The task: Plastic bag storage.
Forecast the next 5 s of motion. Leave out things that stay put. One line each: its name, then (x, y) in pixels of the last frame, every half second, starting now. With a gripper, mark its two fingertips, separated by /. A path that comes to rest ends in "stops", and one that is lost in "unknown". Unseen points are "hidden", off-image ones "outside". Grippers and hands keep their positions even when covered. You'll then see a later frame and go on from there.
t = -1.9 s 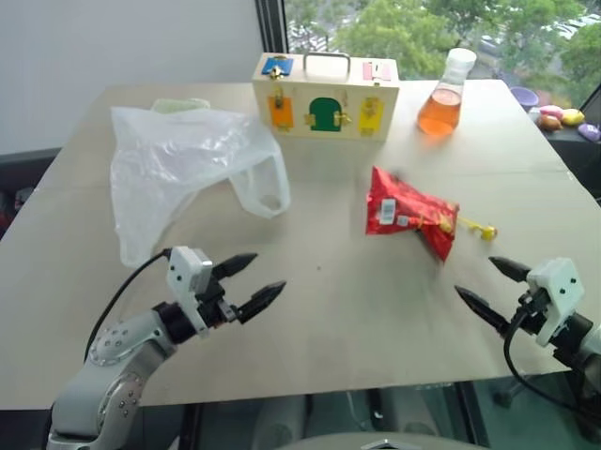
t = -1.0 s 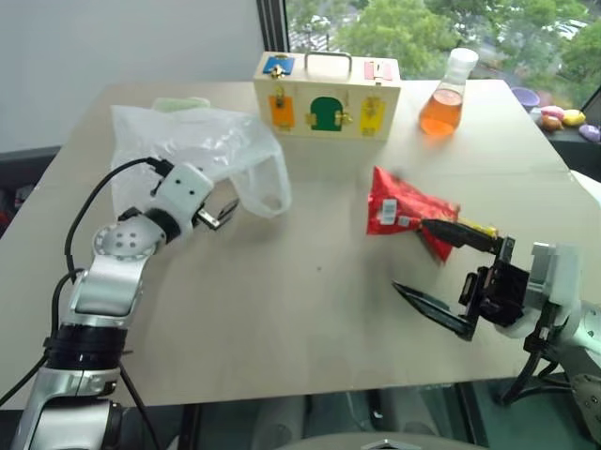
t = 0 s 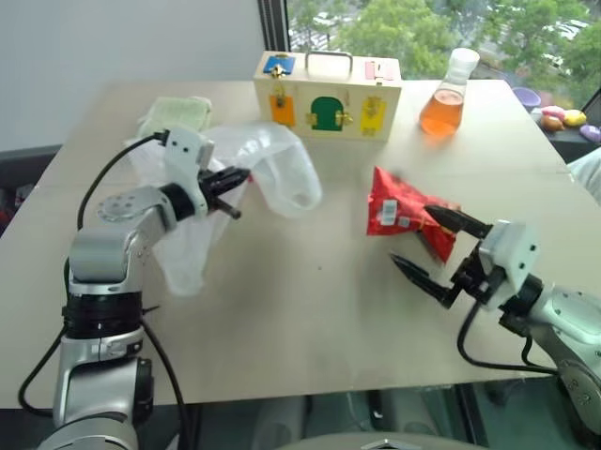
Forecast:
white plastic bag: (221, 188) (268, 197) (268, 180) (272, 171) (271, 179) (269, 188) (273, 187) (290, 186) (306, 186) (309, 172) (310, 159)
red snack packet: (411, 212) (407, 209) (422, 205) (433, 229) (371, 233) (310, 237) (286, 243) (302, 247) (318, 251) (320, 223) (323, 197)
left gripper: (250, 171)/(250, 174) (286, 170)/(285, 174) (278, 136)/(277, 141) (278, 122)/(277, 127) (285, 132)/(284, 136) (291, 142)/(290, 146) (291, 144)/(290, 148) (290, 146)/(289, 150) (289, 149)/(288, 152) (299, 156)/(298, 159) (302, 162)/(302, 166)
right gripper: (390, 254)/(424, 207) (411, 230)/(427, 216) (442, 223)/(449, 215) (476, 244)/(482, 234) (411, 236)/(413, 226) (345, 227)/(345, 217) (329, 229)/(327, 217) (353, 235)/(353, 221) (377, 241)/(380, 224) (365, 214)/(368, 203) (352, 192)/(355, 186)

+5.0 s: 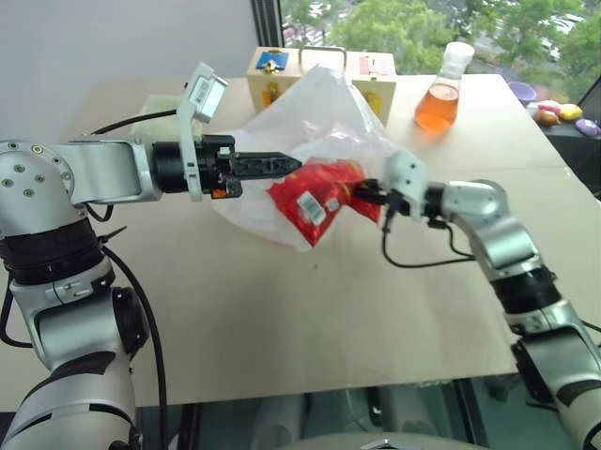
white plastic bag: (310, 159) (317, 178) (313, 193) (318, 200) (325, 200) (326, 199) (328, 200) (323, 201) stops
red snack packet: (323, 197) (357, 196) (321, 198) (318, 195) (321, 192) (323, 192) (322, 193) (317, 192) (313, 187) stops
yellow lollipop: (478, 224) (474, 223) (475, 223) (478, 225) (480, 226) (479, 224) (486, 226) (373, 200) (345, 163) (339, 190) (334, 191)
left gripper: (302, 162)/(302, 166) (292, 161)/(292, 165) (325, 172)/(325, 176) (334, 168)/(334, 172) (323, 157)/(323, 160) (325, 160)/(325, 163) (322, 160)/(322, 164) (320, 157)/(320, 160) (318, 153)/(318, 157) stops
right gripper: (352, 192)/(355, 186) (391, 194)/(393, 188) (338, 188)/(341, 182) (323, 197)/(338, 168) (355, 232)/(379, 179) (452, 225)/(477, 201) (486, 232)/(495, 223) (373, 220)/(382, 209) (341, 171)/(347, 164) (354, 195)/(379, 166) (403, 174)/(415, 154)

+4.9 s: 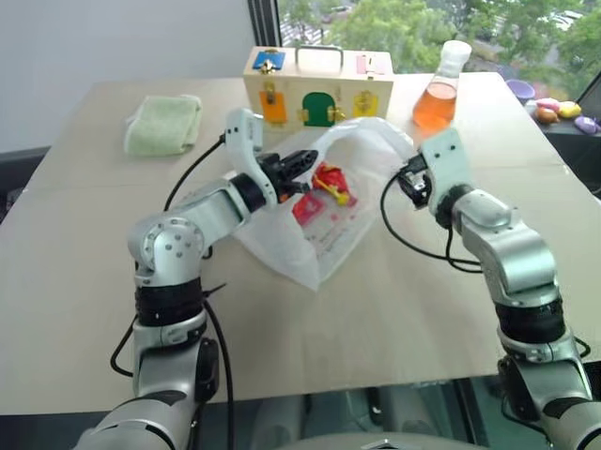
white plastic bag: (319, 201) (319, 199) (310, 195) (305, 194) (305, 194) (309, 191) (324, 183) (326, 184) (328, 184) (311, 135) (334, 97)
red snack packet: (314, 188) (308, 189) (304, 187) (300, 187) (299, 186) (302, 187) (309, 193) (313, 186) (318, 179) (301, 166) (321, 154)
yellow lollipop: (334, 191) (332, 191) (332, 193) (330, 194) (329, 195) (327, 192) (326, 192) (334, 189) (341, 186) (321, 176) (336, 163)
left gripper: (318, 151)/(318, 155) (311, 162)/(311, 166) (281, 203)/(281, 207) (277, 228)/(277, 233) (278, 220)/(279, 225) (225, 133)/(229, 137) (214, 110)/(218, 114) (253, 143)/(257, 147) (292, 175)/(295, 180) (226, 75)/(233, 77) (189, 19)/(196, 21)
right gripper: (399, 178)/(414, 155) (418, 156)/(421, 152) (413, 160)/(415, 156) (405, 165)/(408, 161) (400, 170)/(404, 166) (405, 141)/(409, 137) (422, 90)/(424, 86) (407, 113)/(409, 109) (392, 135)/(395, 132) (417, 75)/(420, 71) (484, 12)/(488, 10)

